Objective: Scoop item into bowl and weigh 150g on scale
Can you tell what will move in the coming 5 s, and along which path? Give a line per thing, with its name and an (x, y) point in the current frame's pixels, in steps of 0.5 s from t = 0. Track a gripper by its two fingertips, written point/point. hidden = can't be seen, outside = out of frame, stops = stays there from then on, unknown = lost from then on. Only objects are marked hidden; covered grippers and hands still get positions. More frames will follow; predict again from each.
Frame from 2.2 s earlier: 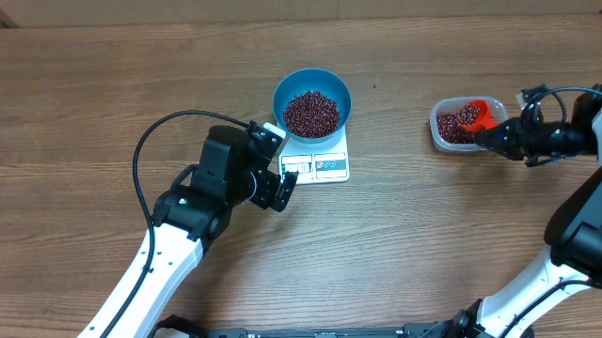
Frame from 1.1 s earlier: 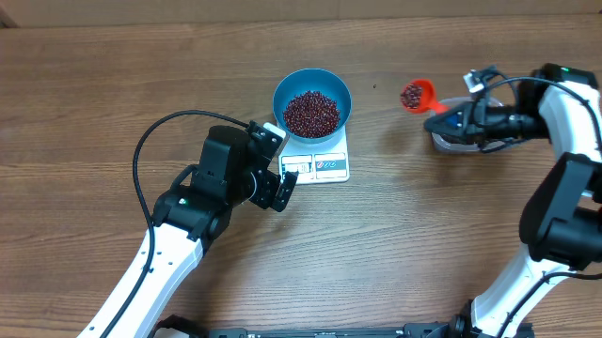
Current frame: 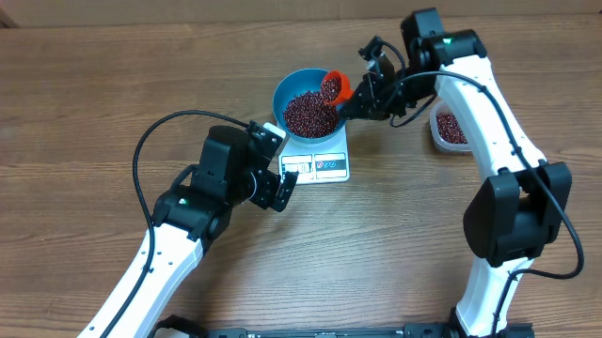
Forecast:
orange measuring scoop: (339, 89) (337, 84) (339, 84) (337, 83) (339, 81) (336, 80) (334, 81) (333, 81) (332, 81) (330, 78) (330, 75)

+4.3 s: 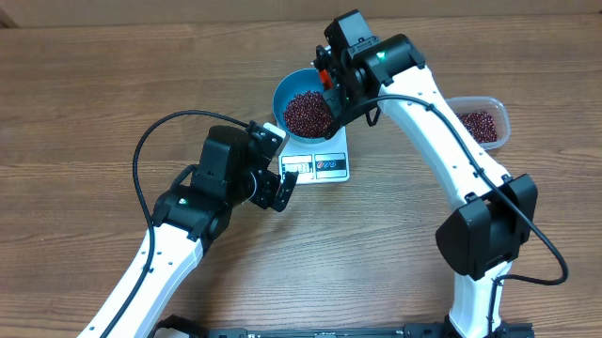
orange measuring scoop: (329, 79) (330, 76) (331, 73) (345, 63) (390, 53) (484, 81) (491, 105) (474, 126) (467, 130) (460, 128) (453, 126)
robot's right gripper: (344, 108)/(344, 108) (342, 108)/(342, 108) (341, 103)/(341, 103) (355, 83)/(355, 83) (404, 89)/(404, 89) (491, 113)/(491, 113) (481, 139)/(481, 139) (472, 148)/(472, 148) (460, 152)/(460, 152) (450, 155)/(450, 155) (445, 153)/(445, 153)

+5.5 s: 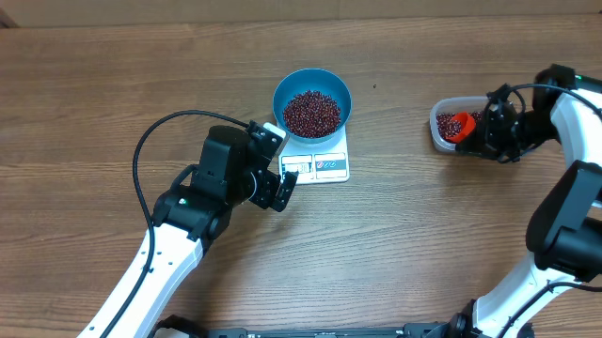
orange measuring scoop: (464, 129) (469, 122) (463, 110) (417, 95) (360, 83) (345, 82) (340, 84) (336, 86) stops
robot's right gripper: (458, 150)/(458, 150) (472, 147)/(472, 147) (463, 136)/(463, 136) (417, 126)/(417, 126) (361, 108)/(361, 108) (341, 118)/(341, 118) stops

